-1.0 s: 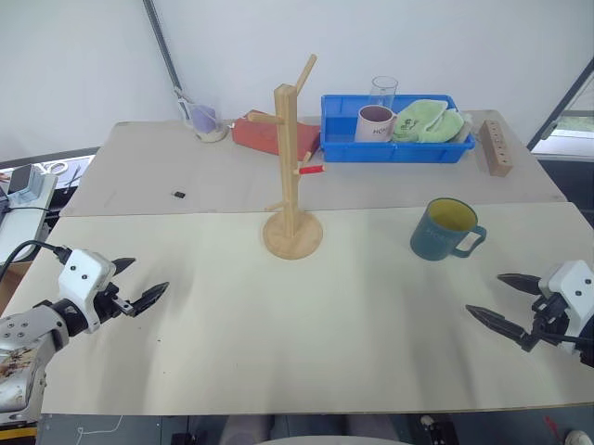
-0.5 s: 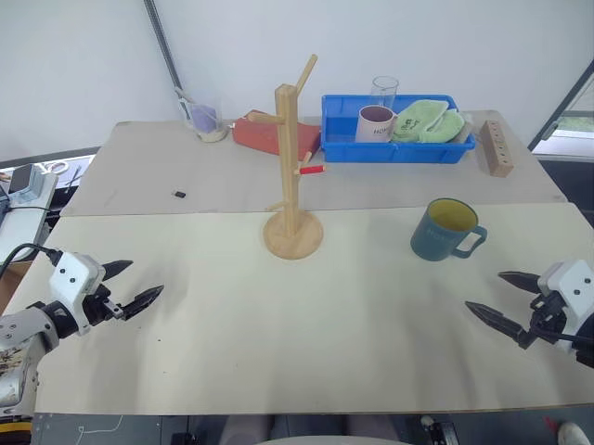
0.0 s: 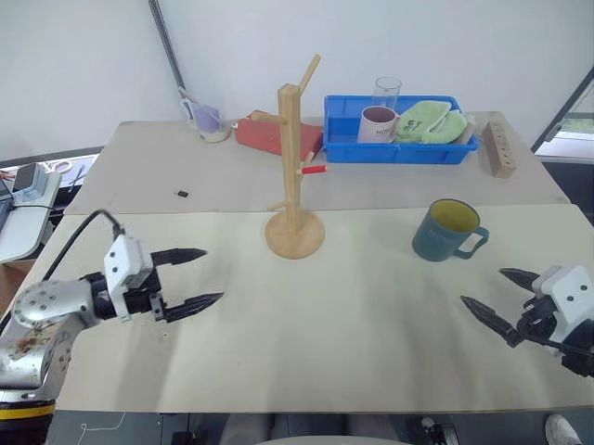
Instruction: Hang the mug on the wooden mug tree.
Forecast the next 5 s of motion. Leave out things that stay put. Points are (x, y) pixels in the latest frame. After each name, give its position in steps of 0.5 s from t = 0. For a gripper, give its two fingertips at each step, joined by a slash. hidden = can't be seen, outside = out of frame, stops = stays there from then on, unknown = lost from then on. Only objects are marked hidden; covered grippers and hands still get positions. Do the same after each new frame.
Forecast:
teal mug with yellow interior: (445, 229) (445, 229) (445, 229) (445, 229) (436, 226) (407, 219) (328, 215) (318, 205) (309, 205) (300, 206) (295, 206)
left gripper: (207, 251)/(224, 293) (327, 228)/(332, 283) (342, 230)/(347, 285) (342, 230)/(346, 285) (336, 229)/(341, 283) (301, 225)/(314, 272) (245, 216)/(268, 254) (248, 200)/(271, 241) (230, 197)/(255, 236) (211, 195)/(239, 232) (195, 186)/(222, 223)
right gripper: (498, 270)/(460, 296) (510, 249)/(463, 250) (503, 262)/(466, 260) (484, 249)/(458, 247) (466, 237)/(455, 239) (432, 215)/(425, 220) (333, 173)/(331, 179) (323, 157)/(321, 167) (338, 145)/(335, 175) (352, 134)/(348, 183) (368, 136)/(361, 193)

